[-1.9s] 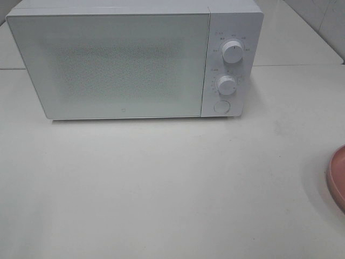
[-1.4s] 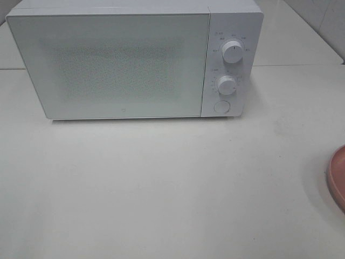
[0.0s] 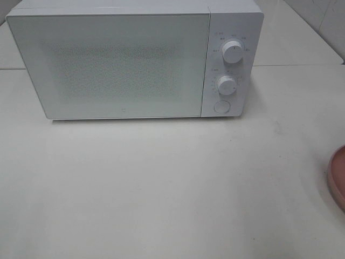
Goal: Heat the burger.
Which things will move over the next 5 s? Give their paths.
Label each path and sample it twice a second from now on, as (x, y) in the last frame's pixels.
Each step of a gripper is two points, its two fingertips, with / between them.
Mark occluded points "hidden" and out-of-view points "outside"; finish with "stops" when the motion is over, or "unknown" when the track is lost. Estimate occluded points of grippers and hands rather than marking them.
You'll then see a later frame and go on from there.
black robot gripper: outside outside outside (277, 109)/(281, 109) (250, 116)/(254, 116) (231, 101)/(234, 101) (233, 108)/(235, 109) (235, 115)/(236, 118) (233, 127)/(234, 131) (238, 136)/(239, 140) (236, 125)/(236, 129)

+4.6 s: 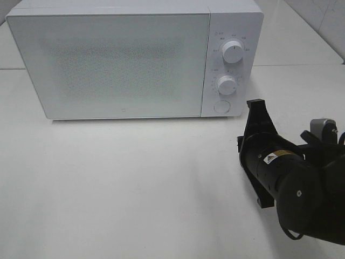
white microwave door: (116, 66) (116, 66) (116, 66) (116, 66) (116, 66) (116, 66) (116, 68) (114, 72) (87, 100) (53, 119) (40, 124)
black robot gripper: (240, 138)/(240, 141) (234, 122)/(235, 126) (229, 110)/(229, 114) (223, 106)/(223, 110) (223, 105)/(223, 108) (221, 104)/(221, 107) stops

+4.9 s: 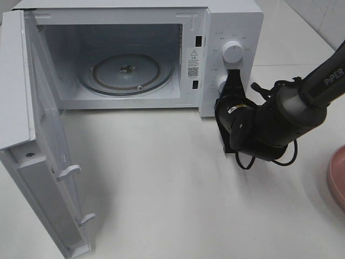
black robot gripper: (220, 104)/(220, 107) (218, 106)/(218, 110) (215, 120)/(217, 123) (224, 149)/(228, 151) (258, 163)/(262, 164) (267, 185)/(272, 184) (305, 185)/(310, 183) (315, 198)/(322, 194) (309, 207)/(320, 196) (310, 208)/(332, 185) (323, 204)/(342, 180)

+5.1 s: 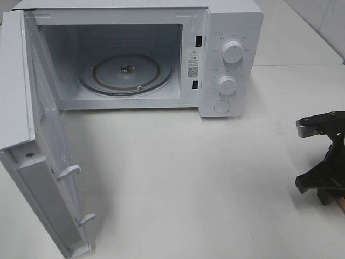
pink plate: (344, 182) (344, 182) (344, 182) (344, 182) hidden hidden (344, 149) (338, 149) (317, 153) (288, 156) (254, 155)
burger: hidden hidden hidden hidden hidden hidden hidden hidden (321, 138) (294, 136) (251, 129)
black robot gripper: (325, 203)/(343, 180) (335, 201)/(344, 178) (340, 202)/(344, 181) (341, 205)/(344, 186) (344, 194)/(344, 179) (344, 176)/(344, 163) (344, 164)/(344, 150) (341, 162)/(342, 148) (331, 161)/(333, 147) (308, 161)/(310, 148) (272, 156)/(274, 142)

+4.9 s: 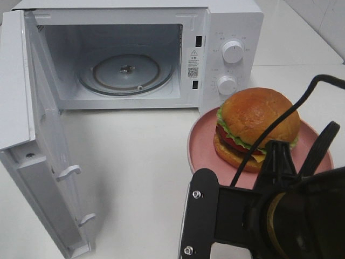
pink plate: (260, 155) (218, 155) (188, 159) (188, 152) (189, 144) (185, 147) (181, 143) (176, 136) (171, 129) (156, 109) (143, 101)
burger: (257, 130) (212, 125) (180, 128) (177, 122) (174, 118) (173, 122) (169, 119) (164, 113) (159, 106) (145, 88) (135, 81)
black robot gripper: (277, 156)/(279, 142) (243, 153)/(243, 139) (217, 155)/(215, 141) (215, 146)/(213, 132) (217, 132)/(215, 118) (218, 131)/(217, 117) (214, 126)/(213, 113) (206, 120)/(205, 107) (198, 113)/(197, 101) (178, 96)/(177, 84) (162, 86)/(161, 74)

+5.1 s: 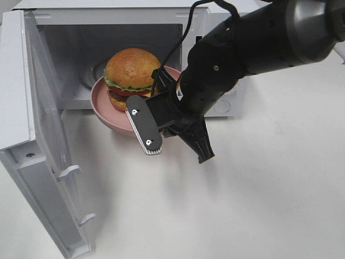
pink plate: (141, 100) (132, 92) (128, 84) (125, 76) (124, 73) stops
burger: (133, 80) (126, 72) (122, 63) (118, 55) (118, 53) stops
black robot gripper: (160, 85)/(158, 73) (148, 76)/(147, 64) (144, 72)/(142, 61) (139, 68)/(138, 58) (138, 67)/(137, 56) (138, 67)/(136, 55) (137, 78)/(137, 49) (136, 95)/(137, 42) (142, 101)/(147, 28) (160, 111)/(173, 25) (175, 119)/(203, 26)

